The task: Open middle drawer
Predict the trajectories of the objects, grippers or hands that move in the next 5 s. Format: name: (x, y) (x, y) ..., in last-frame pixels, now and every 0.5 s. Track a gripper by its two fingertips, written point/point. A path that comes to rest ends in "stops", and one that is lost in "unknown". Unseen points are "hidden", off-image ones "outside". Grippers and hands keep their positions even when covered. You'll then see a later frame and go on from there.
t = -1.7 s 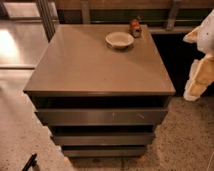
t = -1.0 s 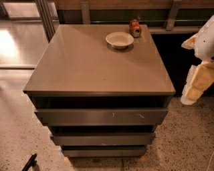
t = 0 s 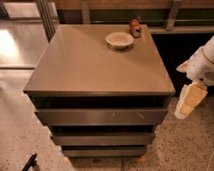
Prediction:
robot gripper: (177, 69)/(179, 117) (174, 82)/(174, 104) (172, 88)/(173, 95) (172, 91)/(173, 93) (173, 99)/(173, 101) (170, 114)/(170, 117) (166, 121)/(167, 123) (162, 129)/(163, 131) (159, 137)/(159, 140) (154, 142)/(155, 144) (148, 137)/(149, 139)

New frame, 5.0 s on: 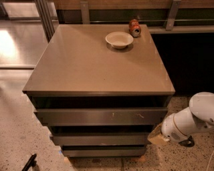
robot gripper: (148, 137)/(149, 139) (149, 137)/(149, 140) (150, 136)/(149, 142) (151, 133)/(147, 147) (151, 131)/(147, 153) (152, 128)/(146, 160) (151, 129)/(145, 164) (148, 133)/(144, 166) (146, 137)/(143, 169) (144, 138)/(140, 170) (142, 135)/(136, 167)

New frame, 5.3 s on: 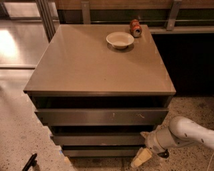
gray metal drawer: (103, 137) (103, 137) (103, 137) (103, 137) (103, 137) (103, 138) (103, 141) (102, 142) stops
robot gripper: (141, 133)/(133, 165) (140, 131)/(131, 162) (137, 130)/(128, 161) (134, 130)/(126, 160) (132, 129)/(123, 158) (133, 133)/(125, 164) (133, 137)/(128, 169) (133, 140)/(129, 170) (134, 143)/(130, 170) (133, 141)/(128, 170) (133, 140)/(127, 170)

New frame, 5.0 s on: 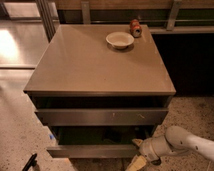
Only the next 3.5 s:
gray metal drawer: (102, 143) (102, 143) (102, 143) (102, 145) (102, 148) (102, 150) (102, 150) (102, 156)
robot gripper: (133, 140)/(127, 170) (132, 140)/(126, 170) (131, 140)/(125, 170) (133, 145)/(133, 170) (136, 151)/(141, 170) (136, 155)/(142, 170) (133, 155)/(136, 170) (136, 165)/(143, 170)

